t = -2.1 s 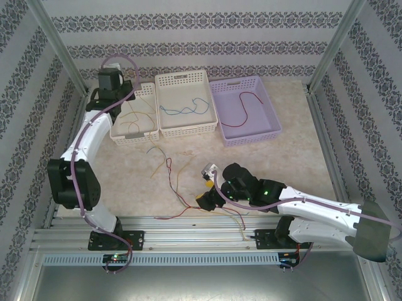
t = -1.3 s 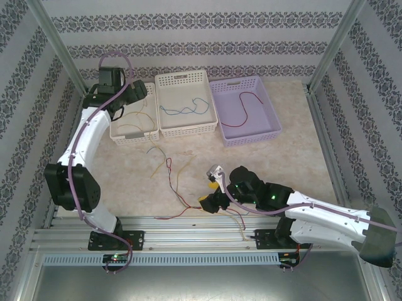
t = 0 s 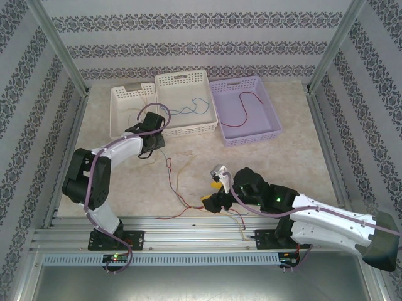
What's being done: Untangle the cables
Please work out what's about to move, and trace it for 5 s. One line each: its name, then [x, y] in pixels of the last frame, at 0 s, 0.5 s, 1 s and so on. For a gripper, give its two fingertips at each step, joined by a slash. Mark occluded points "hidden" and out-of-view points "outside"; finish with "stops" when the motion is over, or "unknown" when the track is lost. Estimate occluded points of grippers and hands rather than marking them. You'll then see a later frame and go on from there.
yellow cable: [151, 139] [135, 111] [129, 90] [131, 98] stops
yellow cable: [201, 202] [201, 202] [201, 202] [201, 202] [201, 202] [201, 202] [201, 202] [201, 201] [203, 198] [204, 191] [205, 191]
blue cable: [186, 191] [186, 191] [186, 191] [186, 191] [186, 191] [186, 191] [186, 191] [187, 189] [192, 183] [197, 177] [199, 175]
red cable: [188, 210] [188, 210] [188, 210] [188, 210] [188, 210] [188, 210] [188, 210] [188, 207] [188, 189] [191, 185] [195, 178]
red cable: [197, 198] [197, 198] [197, 198] [197, 198] [197, 198] [197, 198] [197, 198] [197, 196] [201, 191] [205, 184] [206, 181]
robot's left gripper: [153, 143]/[154, 143] [148, 128]/[148, 128] [131, 107]/[131, 107] [139, 112]/[141, 111] [124, 103]/[145, 93] [125, 144]/[146, 135] [125, 155]/[147, 146] [127, 161]/[149, 153] [141, 168]/[162, 162] [172, 169]/[188, 169] [180, 165]/[194, 165]
robot's right gripper: [201, 199]/[211, 186] [203, 200]/[212, 187] [200, 200]/[210, 188] [198, 200]/[208, 188] [192, 199]/[203, 188] [177, 202]/[184, 195] [176, 199]/[178, 197] [178, 198]/[178, 198] [183, 175]/[183, 175] [189, 167]/[189, 167] [193, 163]/[193, 163]

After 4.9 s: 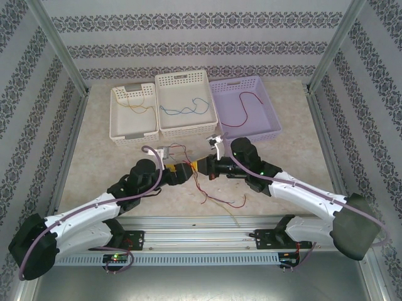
yellow cable: [204, 191] [210, 191] [214, 193] [210, 199] [208, 201] [205, 203] [202, 200] [198, 195] [195, 191] stops
blue cable: [198, 176] [202, 172] [208, 164] [210, 148] [199, 128] [188, 108] [183, 106] [180, 109] [178, 113] stops
red cable: [195, 179] [199, 177] [203, 174] [197, 181] [196, 183] [195, 185] [195, 183] [195, 180] [195, 177] [192, 181] [188, 186]
red cable: [205, 181] [210, 182] [214, 183] [214, 186] [212, 190] [210, 194] [209, 190] [210, 184] [210, 179] [208, 181] [206, 186]
robot's left gripper: [178, 166]/[193, 166] [191, 165]/[198, 166] [193, 177]/[199, 178] [194, 185]/[204, 187] [201, 182]/[207, 184] [199, 182]/[202, 183] [194, 181]/[196, 182] [193, 178]/[194, 179] [196, 170]/[197, 170] [190, 168]/[199, 171] [188, 171]/[198, 174]
robot's right gripper: [192, 164]/[192, 164] [197, 163]/[197, 163] [209, 146]/[209, 146] [219, 126]/[219, 126] [218, 102]/[218, 102] [190, 83]/[190, 83] [184, 97]/[193, 99] [206, 137]/[216, 133] [200, 192]/[208, 185] [201, 181]/[201, 181] [203, 173]/[209, 170]

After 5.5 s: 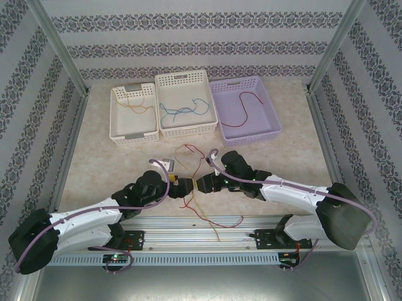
yellow cable: [195, 191] [195, 191] [191, 191] [189, 191] [188, 193] [182, 180] [170, 147] [158, 114] [151, 100] [146, 116] [143, 118]
red cable: [185, 191] [181, 190] [177, 187] [177, 187] [178, 188] [179, 189] [181, 191] [183, 193] [183, 194] [183, 194] [193, 175]
red cable: [203, 191] [203, 191] [198, 190] [197, 194] [197, 199] [195, 203] [191, 205] [187, 207] [186, 208] [186, 208] [187, 198]
robot's left gripper: [178, 177]/[193, 180] [176, 174]/[192, 174] [183, 168]/[188, 167] [185, 167]/[186, 167] [180, 165]/[180, 165] [175, 165]/[176, 165] [178, 155]/[178, 155] [146, 92]/[146, 92] [131, 93]/[131, 93] [129, 105]/[130, 105] [128, 108]/[128, 108]
robot's right gripper: [196, 184]/[204, 180] [196, 185]/[204, 181] [196, 182]/[204, 179] [191, 168]/[198, 170] [179, 161]/[184, 164] [174, 162]/[178, 165] [178, 153]/[182, 154] [191, 176]/[200, 172] [196, 206]/[206, 197] [190, 207]/[197, 200] [196, 188]/[196, 188]

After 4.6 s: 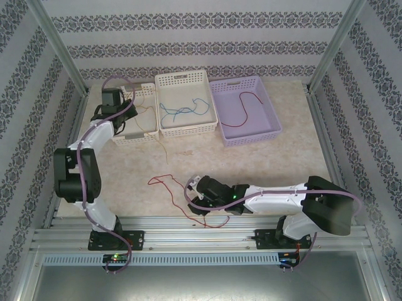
red cable: [183, 194] [196, 171] [212, 150] [229, 128] [243, 111] [250, 110] [256, 108] stops
red cable: [186, 208] [187, 195] [204, 205] [220, 215] [234, 223] [234, 223] [234, 223] [234, 223] [234, 223] [235, 195] [237, 124]
robot's left gripper: [129, 108]/[130, 108] [129, 111]/[129, 110] [128, 123]/[133, 121] [121, 117]/[139, 108] [125, 115]/[144, 105] [125, 121]/[143, 109] [130, 139]/[149, 127] stops
robot's right gripper: [190, 205]/[195, 201] [201, 172]/[201, 172] [233, 129]/[233, 129] [249, 103]/[249, 103] [239, 103]/[249, 104] [221, 142]/[235, 139] [202, 219]/[213, 210] [192, 238]/[203, 229] [198, 235]/[204, 231] [203, 216]/[203, 216] [227, 125]/[227, 125]

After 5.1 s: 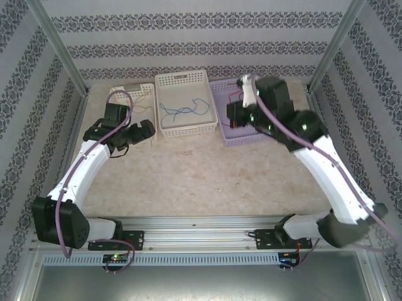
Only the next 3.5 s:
red cable: [237, 110] [231, 110] [232, 110] [233, 114] [234, 119] [235, 121] [234, 122] [231, 124]
robot's left gripper: [130, 140]/[150, 131] [130, 140]/[151, 131] [130, 140]/[150, 131] [130, 140]/[150, 131] [130, 140]/[150, 131] [129, 148]/[150, 140] [120, 148]/[142, 142] [110, 155]/[133, 152]
robot's right gripper: [229, 108]/[229, 108] [219, 107]/[219, 107] [219, 111]/[223, 112] [229, 89]/[245, 91] [249, 111]/[271, 115] [265, 139]/[288, 145] [280, 134]/[302, 142] [272, 139]/[294, 144]

